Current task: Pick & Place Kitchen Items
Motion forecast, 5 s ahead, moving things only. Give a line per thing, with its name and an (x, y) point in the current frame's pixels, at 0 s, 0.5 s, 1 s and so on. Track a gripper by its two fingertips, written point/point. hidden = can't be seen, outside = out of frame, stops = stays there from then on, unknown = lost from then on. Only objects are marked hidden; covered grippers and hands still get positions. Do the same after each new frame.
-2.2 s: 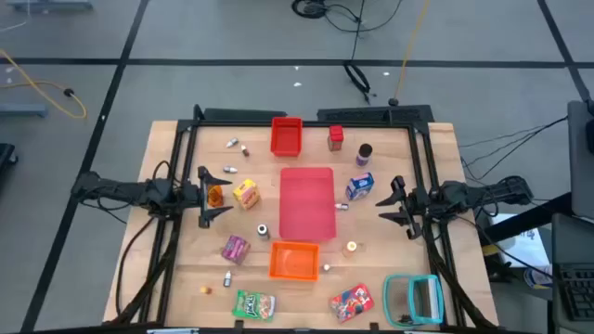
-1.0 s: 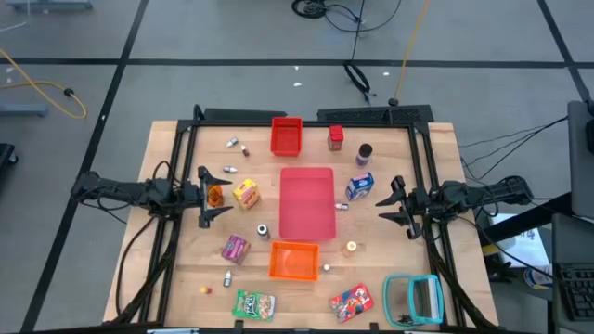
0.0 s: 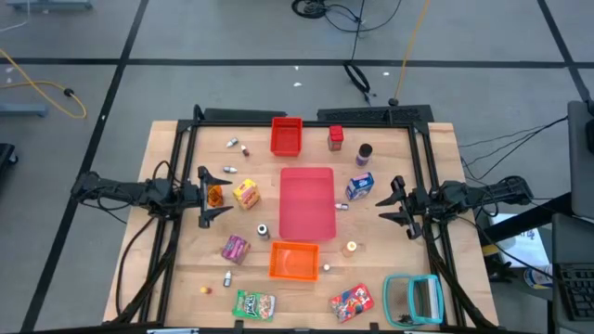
robot's right gripper: (377, 216)/(375, 207) (373, 199)/(373, 190) (369, 186)/(376, 170) (366, 186)/(375, 170) (366, 189)/(375, 173) (365, 193)/(373, 178) (364, 189)/(372, 174) (361, 190)/(367, 173) (359, 194)/(364, 178) (360, 191)/(363, 181) (360, 187)/(363, 180)

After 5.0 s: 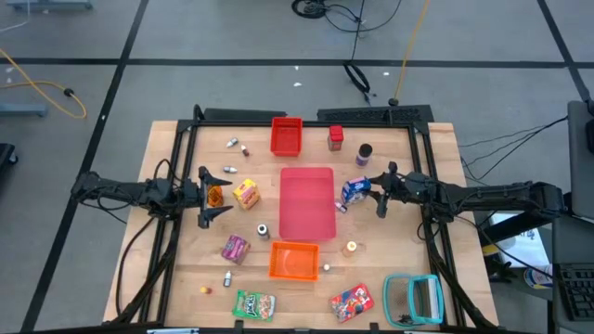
blue carton: (356, 191) (353, 178) (340, 170) (327, 168) (325, 170) (324, 172) (323, 173) stops
robot's left gripper: (233, 184)/(233, 206) (232, 182)/(232, 205) (231, 179)/(233, 202) (228, 172)/(233, 193) stops
robot's right gripper: (360, 188)/(363, 181) (358, 177)/(360, 169) (343, 169)/(346, 162) (330, 166)/(334, 160) (327, 170)/(331, 163) (326, 172)/(330, 165) (325, 173)/(330, 165) (324, 175)/(328, 167) (323, 175)/(328, 167) (323, 176)/(330, 165) (325, 173)/(332, 161)

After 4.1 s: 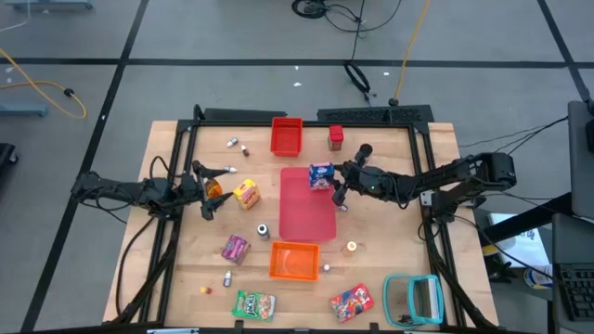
robot's right gripper: (323, 175)/(329, 166) (322, 176)/(329, 164) (329, 169)/(338, 157) (344, 168)/(353, 156) (356, 168)/(366, 158) (364, 167)/(377, 158) (360, 164)/(376, 154) (357, 158)/(373, 148) (354, 154)/(368, 146) (356, 151)/(365, 146) (356, 149)/(366, 143)

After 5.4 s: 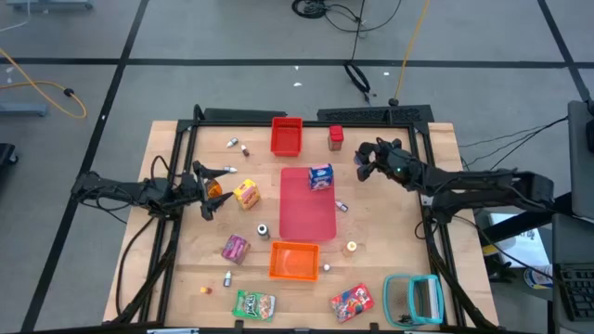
purple bottle with black cap: (363, 154) (350, 145) (330, 135) (306, 128) (298, 123) stops
robot's right gripper: (356, 151)/(364, 144) (346, 142)/(355, 134) (321, 133)/(329, 125) (297, 124)/(305, 115) (291, 118)/(299, 110) (288, 117)/(296, 110) (289, 121)/(296, 114) (290, 120)/(297, 114) stops

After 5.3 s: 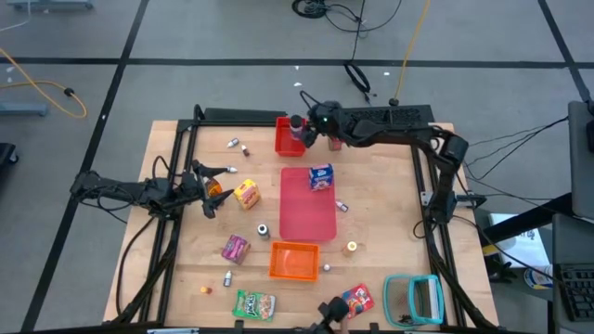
clear shaker with red lid: (335, 138) (335, 138) (335, 138) (335, 138) (335, 138) (335, 138) (335, 138) (335, 138) (334, 133) (327, 129) (318, 128)
robot's right gripper: (302, 125)/(313, 114) (317, 132)/(329, 123) (326, 137)/(339, 129) (326, 135)/(339, 127) (330, 136)/(343, 128) (330, 139)/(344, 133) (329, 140)/(342, 135) (334, 139)/(343, 136) (333, 137)/(343, 134) (324, 130)/(332, 126) (315, 132)/(323, 127)

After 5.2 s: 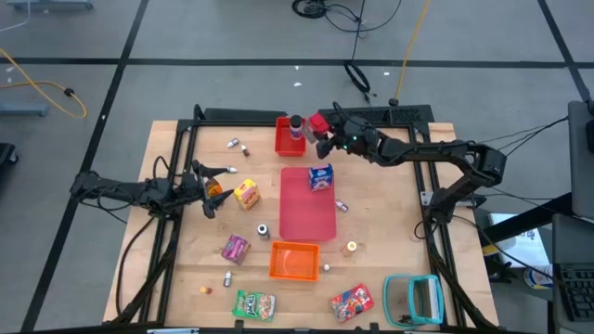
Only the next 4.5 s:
clear shaker with red lid: (316, 128) (305, 130) (295, 133) (293, 135) (293, 138) (293, 140) stops
robot's left gripper: (228, 170)/(234, 190) (228, 170)/(234, 190) (228, 170)/(234, 190) (228, 170)/(234, 190) (228, 170)/(234, 190) (228, 170)/(234, 190) (228, 170)/(234, 190) (228, 170)/(234, 190) (228, 170)/(234, 190) (219, 160)/(230, 174)
robot's right gripper: (313, 131)/(321, 126) (305, 133)/(313, 127) (293, 137)/(299, 129) (292, 140)/(299, 133) (293, 140)/(299, 133) (292, 139)/(298, 131) (289, 140)/(295, 132) (289, 144)/(295, 136) (288, 148)/(296, 136) (290, 143)/(298, 131)

